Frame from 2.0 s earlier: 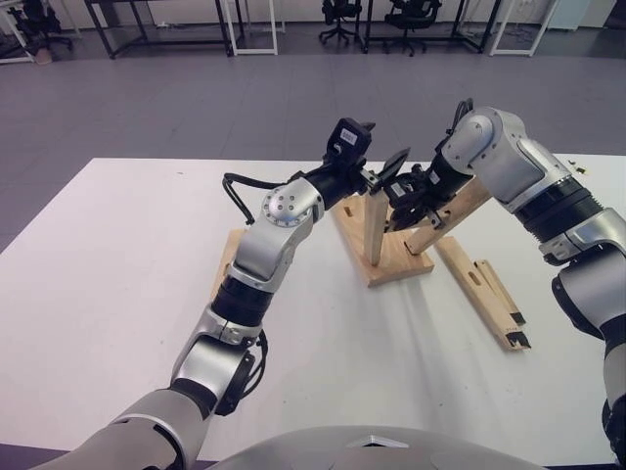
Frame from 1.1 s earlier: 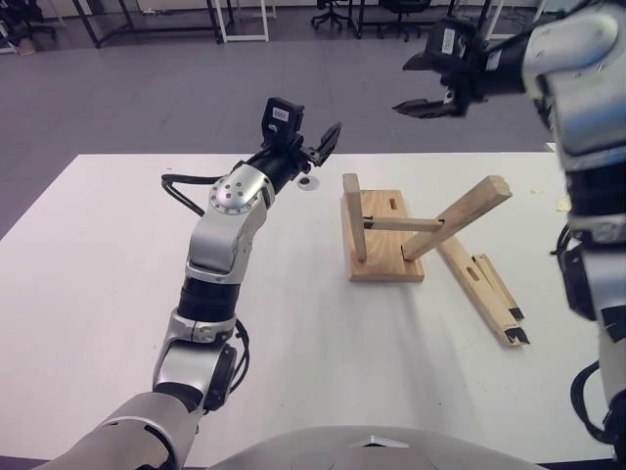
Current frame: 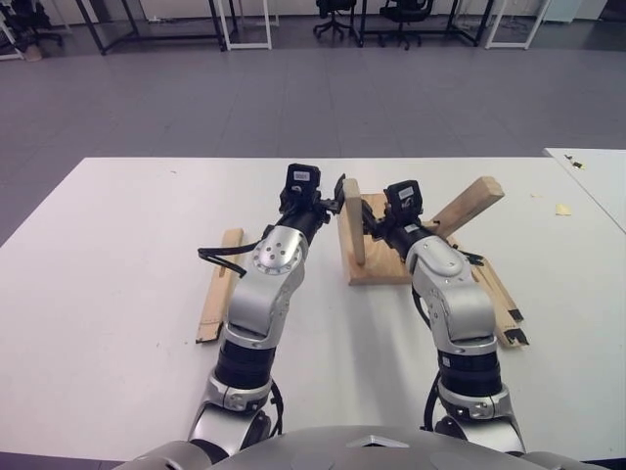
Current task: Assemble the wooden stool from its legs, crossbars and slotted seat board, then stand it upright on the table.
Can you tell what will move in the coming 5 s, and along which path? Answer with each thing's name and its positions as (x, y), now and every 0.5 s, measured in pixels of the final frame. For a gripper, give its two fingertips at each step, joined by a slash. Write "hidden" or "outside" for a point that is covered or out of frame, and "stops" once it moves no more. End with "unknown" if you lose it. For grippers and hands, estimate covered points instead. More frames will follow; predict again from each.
slotted wooden seat board: (379, 238) (379, 238) (375, 241) (360, 255) (355, 269) (356, 283) (355, 297) (341, 308) (332, 311) stops
wooden stool leg: (354, 221) (348, 221) (337, 220) (309, 220) (294, 217) (311, 204) (331, 199) (367, 212) (387, 219) stops
wooden stool leg: (453, 218) (449, 218) (438, 222) (403, 247) (358, 272) (303, 263) (278, 249) (289, 225) (297, 210) stops
short wooden crossbar: (400, 226) (396, 227) (386, 229) (353, 241) (322, 245) (309, 234) (311, 228) (330, 224) (341, 222) stops
wooden stool leg: (480, 290) (480, 290) (480, 290) (478, 290) (479, 290) (480, 290) (480, 290) (479, 290) (472, 291) stops
short wooden crossbar: (498, 288) (498, 288) (498, 288) hidden (499, 288) (499, 288) (499, 288) (498, 288) (497, 289) (470, 253) (402, 160)
left gripper: (302, 172)/(344, 173) (292, 180)/(335, 180) (278, 181)/(321, 183) (249, 159)/(291, 171) (246, 188)/(277, 211) (263, 239)/(283, 260) (279, 267)/(289, 295) (278, 245)/(292, 274) (269, 231)/(291, 256) (273, 195)/(295, 213) (294, 91)/(310, 95)
right gripper: (396, 188)/(360, 199) (448, 182)/(411, 193) (478, 183)/(445, 197) (425, 212)/(408, 243) (414, 215)/(402, 244) (414, 257)/(414, 284) (394, 265)/(400, 292) (408, 229)/(399, 253) (462, 247)/(442, 262) (473, 240)/(450, 252) (406, 146)/(385, 167)

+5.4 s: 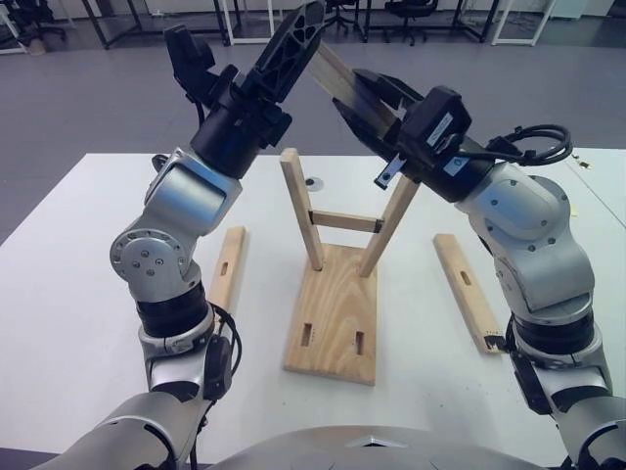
slotted wooden seat board: (335, 312) (334, 312) (333, 312) (331, 311) (331, 308) (334, 300) (342, 295) (346, 292) (347, 291) (352, 291) (353, 289)
wooden stool leg: (390, 218) (389, 218) (388, 218) (385, 218) (384, 217) (382, 210) (382, 204) (381, 200) (381, 199) stops
short wooden crossbar: (345, 221) (344, 221) (343, 221) (340, 222) (340, 220) (340, 214) (340, 210) stops
short wooden crossbar: (347, 86) (338, 94) (330, 103) (151, 136) (193, 246) (189, 251) (193, 249) (198, 248) (206, 247) (218, 246) (204, 250)
left gripper: (311, 8)/(322, 0) (307, 25)/(318, 19) (303, 42)/(315, 37) (111, 98)/(123, 90) (170, 222)/(179, 218) (166, 227)/(175, 222) (169, 226)/(179, 221) (176, 224)/(186, 220) (190, 221)/(201, 219) (210, 221)/(221, 219) (196, 246)/(216, 245)
right gripper: (353, 70)/(333, 99) (343, 78)/(323, 109) (333, 85)/(313, 118) (366, 216)/(347, 259) (362, 355)/(367, 399) (364, 342)/(368, 384) (375, 333)/(379, 374) (381, 328)/(386, 367) (383, 327)/(388, 366) (391, 324)/(396, 362) (396, 318)/(400, 357)

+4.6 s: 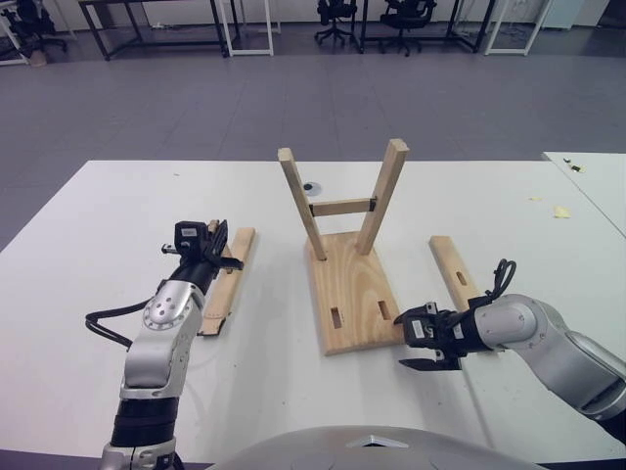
slotted wooden seat board: (353, 291) (353, 289) (354, 283) (354, 278) stops
wooden stool leg: (382, 197) (379, 194) (374, 188) (369, 183) stops
short wooden crossbar: (342, 207) (340, 205) (336, 200) (333, 196) stops
wooden stool leg: (228, 281) (216, 286) (216, 286) (219, 280) (238, 222) (261, 105) (302, 124) (353, 156) (440, 239) stops
short wooden crossbar: (221, 246) (200, 251) (202, 253) (205, 248) (204, 189) (185, 62) (232, 105) (308, 136) (399, 236) (398, 239) (390, 247)
left gripper: (214, 221)/(226, 219) (192, 252)/(213, 252) (197, 273)/(221, 275) (204, 286)/(230, 289) (212, 238)/(239, 246) (218, 130)/(249, 152) (264, 148)/(291, 172) (279, 175)/(302, 204) (268, 211)/(298, 253) (271, 213)/(302, 253) (275, 217)/(306, 256)
right gripper: (393, 323)/(398, 361) (396, 317)/(400, 355) (397, 306)/(399, 343) (399, 282)/(397, 316) (399, 187)/(382, 212) (357, 54)/(342, 54) (346, 14)/(329, 15) (403, 87)/(386, 92) (474, 180)/(459, 182) (472, 179)/(457, 180) (465, 181)/(449, 183)

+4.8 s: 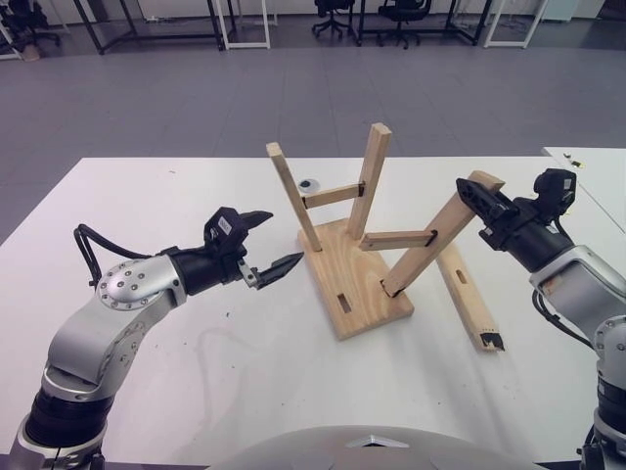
wooden stool leg: (441, 235) (432, 239) (435, 238) (423, 241) (428, 239) (433, 237) stops
wooden stool leg: (466, 292) (463, 292) (463, 292) (463, 292) (464, 292) (466, 292) (466, 292) (458, 260) (386, 53) (350, 63) (330, 50)
short wooden crossbar: (397, 240) (382, 255) (388, 247) (375, 264) (379, 264) (384, 262) stops
left gripper: (273, 214)/(304, 254) (278, 219)/(309, 258) (281, 222)/(311, 260) (282, 223)/(312, 262) (284, 224)/(314, 263) (286, 224)/(315, 263) (286, 224)/(315, 263) (290, 181)/(320, 215) (335, 0)/(357, 0) (293, 0)/(321, 0) (256, 0)/(285, 0)
right gripper: (471, 178)/(457, 179) (457, 185)/(439, 187) (466, 183)/(448, 185) (442, 194)/(423, 198) (450, 189)/(420, 193) (461, 192)/(421, 196) (473, 251)/(440, 254) (471, 257)/(444, 266) (412, 55)/(378, 93) (393, 72)/(360, 114) (405, 65)/(368, 119)

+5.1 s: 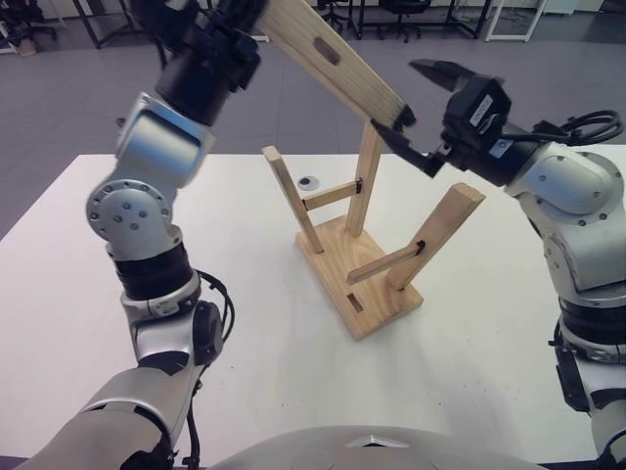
slotted wooden seat board: (358, 277) (354, 279) (339, 282) (330, 283) (326, 282) (324, 280) (326, 279) (327, 278) (331, 275) (340, 270) (343, 270)
wooden stool leg: (366, 178) (366, 181) (368, 189) (368, 193) (365, 193) (362, 192) (364, 190) (361, 189) (366, 188) (370, 184) (368, 182)
wooden stool leg: (293, 200) (289, 197) (288, 194) (288, 193) (285, 193) (282, 192) (283, 190) (281, 191) (288, 188) (294, 185) (293, 186)
wooden stool leg: (434, 237) (426, 243) (399, 259) (385, 267) (381, 266) (379, 263) (382, 259) (382, 257) (387, 257) (398, 250) (403, 246)
wooden stool leg: (325, 47) (278, 144) (247, 240) (235, 260) (249, 267) (262, 260) (271, 258) (271, 260) (280, 257) (297, 252) (301, 253)
short wooden crossbar: (384, 262) (373, 267) (342, 273) (326, 275) (322, 274) (320, 269) (324, 265) (325, 266) (329, 265) (343, 259) (350, 257)
left gripper: (246, 0)/(276, 0) (228, 106)/(250, 106) (214, 197)/(229, 194) (195, 219)/(210, 215) (215, 224)/(231, 221) (233, 215)/(254, 212) (244, 214)/(268, 211) (242, 217)/(267, 215) (255, 213)/(279, 212) (230, 121)/(280, 126) (236, 96)/(292, 108)
right gripper: (409, 63)/(371, 120) (445, 186)/(416, 226) (404, 269)/(386, 305) (401, 267)/(380, 302) (412, 185)/(381, 220) (383, 121)/(349, 162) (322, 191)/(302, 239) (317, 196)/(298, 241) (319, 196)/(300, 239) (349, 142)/(318, 185) (386, 125)/(351, 152)

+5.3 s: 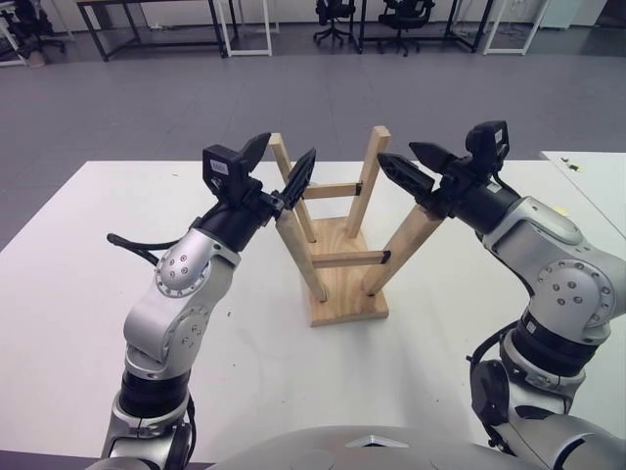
slotted wooden seat board: (343, 270) (343, 268) (335, 274) (316, 298) (326, 292) (337, 286) (348, 304) (353, 321) (352, 324) (344, 279) (332, 212)
wooden stool leg: (368, 182) (370, 180) (375, 196) (388, 250) (402, 254) (417, 258) (407, 238) (399, 232) (401, 236) hidden hidden
wooden stool leg: (292, 187) (294, 184) (303, 185) (334, 198) (359, 199) (383, 200) (383, 244) (379, 271) (381, 274) (388, 277) (397, 279)
short wooden crossbar: (331, 190) (331, 188) (339, 196) (357, 228) (374, 230) (390, 231) (388, 247) (384, 259) (385, 263) hidden hidden
wooden stool leg: (403, 247) (401, 246) (373, 262) (284, 305) (282, 287) (280, 268) (287, 242) (289, 240) (289, 241) hidden hidden
wooden stool leg: (300, 254) (299, 251) (283, 246) (239, 235) (260, 221) (281, 206) (292, 249) (294, 278) (294, 280) (280, 276) (258, 272)
short wooden crossbar: (349, 258) (348, 257) (326, 260) (259, 270) (271, 253) (284, 237) hidden hidden hidden hidden hidden
left gripper: (271, 132)/(315, 148) (253, 45)/(308, 72) (224, 149)/(266, 160) (150, 249)/(192, 254) (189, 267)/(226, 279) (228, 285)/(260, 303) (240, 284)/(266, 313) (250, 309)/(266, 348) (271, 315)/(280, 346) (257, 262)/(265, 275) (225, 187)/(231, 183)
right gripper: (409, 144)/(378, 154) (443, 53)/(409, 65) (407, 129)/(380, 146) (335, 205)/(317, 260) (376, 235)/(357, 278) (418, 266)/(397, 296) (452, 270)/(434, 300) (451, 289)/(437, 328) (433, 303)/(421, 336) (432, 262)/(423, 278) (441, 198)/(435, 195)

